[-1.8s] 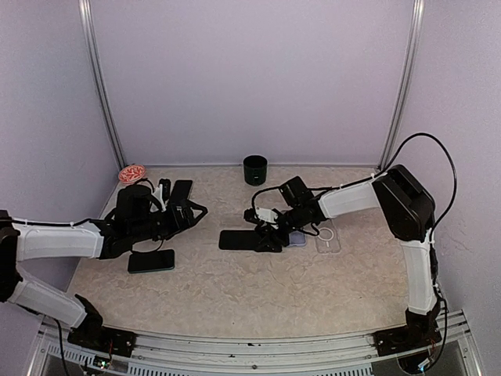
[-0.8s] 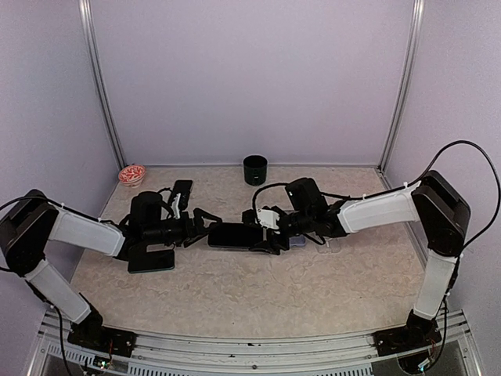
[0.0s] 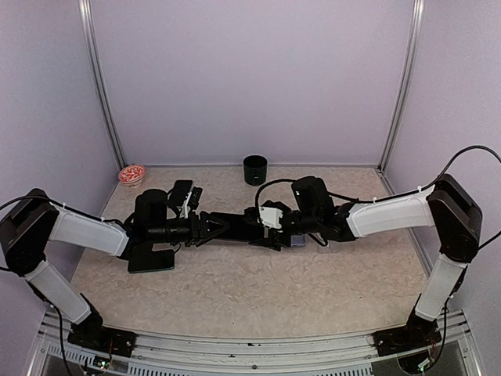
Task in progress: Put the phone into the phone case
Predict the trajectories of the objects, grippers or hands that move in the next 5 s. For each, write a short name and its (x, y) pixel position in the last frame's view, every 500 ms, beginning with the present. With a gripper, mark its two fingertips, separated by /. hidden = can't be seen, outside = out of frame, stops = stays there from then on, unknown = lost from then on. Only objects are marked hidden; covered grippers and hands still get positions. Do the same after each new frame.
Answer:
black phone: (237, 228) (236, 226) (235, 229) (232, 233) (232, 233) (233, 232) (234, 231) (234, 231) (232, 231) (228, 231) (224, 231)
lavender phone case: (293, 228) (293, 228) (293, 228) (293, 228) (293, 228) (293, 228) (293, 228) (293, 228) (288, 229) (278, 232) (268, 235)
robot's left gripper: (223, 231)/(229, 226) (225, 229)/(227, 228) (226, 230)/(227, 229) (223, 235)/(224, 234) (223, 235)/(224, 234) (223, 233)/(224, 233) (224, 233)/(225, 233) (225, 233)/(225, 233) (225, 232)/(226, 231) (224, 234)/(225, 234) (216, 234)/(217, 233)
robot's right gripper: (250, 243)/(252, 217) (251, 242)/(252, 215) (252, 241)/(256, 206) (266, 205)/(278, 174) (282, 203)/(293, 183) (289, 213)/(298, 195) (291, 215)/(298, 200) (291, 214)/(295, 206) (292, 214)/(294, 211) (293, 215)/(293, 215) (286, 224)/(286, 224)

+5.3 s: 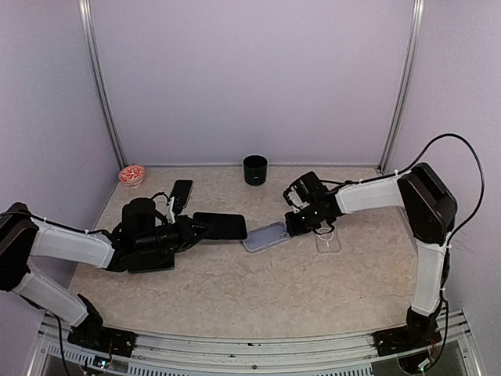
black phone: (219, 226) (219, 230) (218, 230) (225, 225) (238, 225) (252, 229) (255, 229) (258, 228) stops
robot's left gripper: (212, 229)/(213, 228) (211, 233)/(212, 232) (211, 233)/(212, 232) (218, 227)/(219, 226) (234, 228)/(235, 227) (247, 231)/(248, 230) (251, 232)/(253, 231) (252, 229)/(253, 228) (254, 230)/(256, 229) stops
robot's right gripper: (289, 230)/(289, 230) (289, 234)/(290, 234) (280, 228)/(295, 231) (279, 214)/(305, 217) (281, 209)/(304, 215) (279, 216)/(298, 223) (278, 220)/(296, 227) (277, 224)/(294, 232) (276, 226)/(293, 234) (275, 227)/(291, 235) (273, 226)/(289, 234)

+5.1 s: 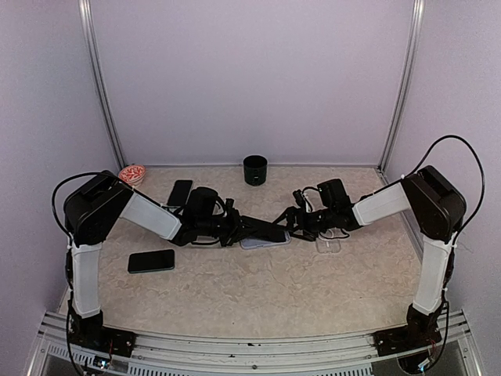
robot's right gripper: (272, 226)/(289, 234) (269, 226)/(286, 234) (268, 226)/(285, 234) (266, 226)/(284, 233) (267, 228)/(285, 232) (275, 225)/(292, 228) (274, 227)/(288, 233) (265, 227)/(275, 235) (266, 227)/(273, 235) (269, 227)/(272, 232) (269, 225)/(271, 229)

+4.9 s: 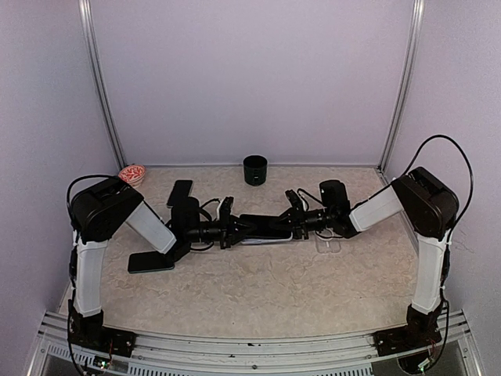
black phone: (265, 226) (262, 226) (264, 224) (268, 222) (271, 221) (274, 223) (276, 229) (274, 229) (272, 228) (272, 224) (272, 220)
lavender phone case: (265, 231) (263, 229) (264, 227) (268, 223) (271, 223) (274, 224) (276, 230) (274, 230) (272, 230) (272, 225) (272, 221)
robot's left gripper: (256, 230)/(256, 229) (254, 229)/(256, 224) (252, 226)/(254, 217) (243, 223)/(247, 214) (236, 223)/(241, 214) (239, 222)/(242, 215) (250, 226)/(251, 221) (251, 227)/(251, 226) stops
robot's right gripper: (270, 226)/(272, 230) (269, 225)/(270, 228) (272, 223)/(272, 225) (276, 219)/(276, 221) (279, 218)/(279, 219) (283, 222)/(282, 223) (284, 228)/(283, 228) (283, 230)/(283, 230) (280, 229)/(280, 230) (280, 219)/(280, 219) (281, 218)/(281, 219)

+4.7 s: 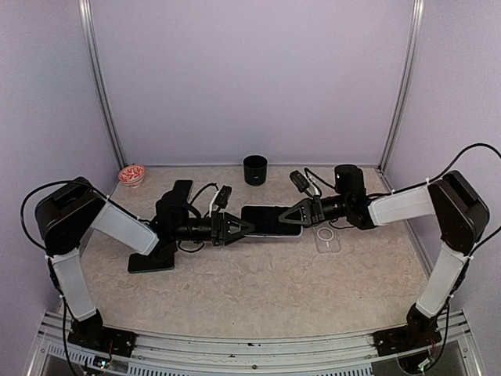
black phone: (272, 221) (273, 220) (276, 214) (276, 206) (275, 201) (274, 201) (272, 204) (270, 208) stops
lavender phone case: (272, 222) (273, 221) (276, 215) (276, 206) (275, 202) (274, 202) (272, 205) (270, 209) stops
robot's left gripper: (253, 231)/(254, 228) (254, 229)/(254, 229) (249, 229)/(250, 226) (259, 218)/(261, 213) (261, 221)/(264, 216) (260, 220)/(263, 214) (259, 219)/(263, 213) (246, 218)/(251, 212) (250, 223)/(254, 219) (256, 224)/(259, 219) (260, 217)/(260, 216)
robot's right gripper: (280, 219)/(280, 219) (282, 218)/(282, 219) (286, 211)/(286, 211) (286, 204)/(286, 206) (284, 201)/(284, 203) (283, 202)/(283, 203) (282, 203)/(282, 204) (279, 209)/(279, 211) stops

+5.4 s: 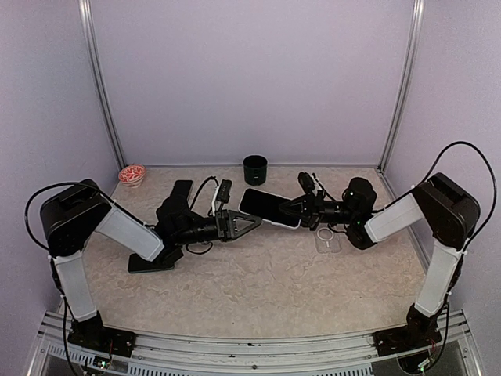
robot's left gripper: (259, 222)/(259, 221) (248, 221)/(249, 221) (258, 216)/(263, 216) (259, 218)/(266, 218) (259, 213)/(265, 213) (263, 209)/(264, 209) (260, 211)/(261, 212) (254, 216)/(255, 218) (254, 214)/(259, 217) (257, 212)/(262, 214) (256, 211)/(261, 213)

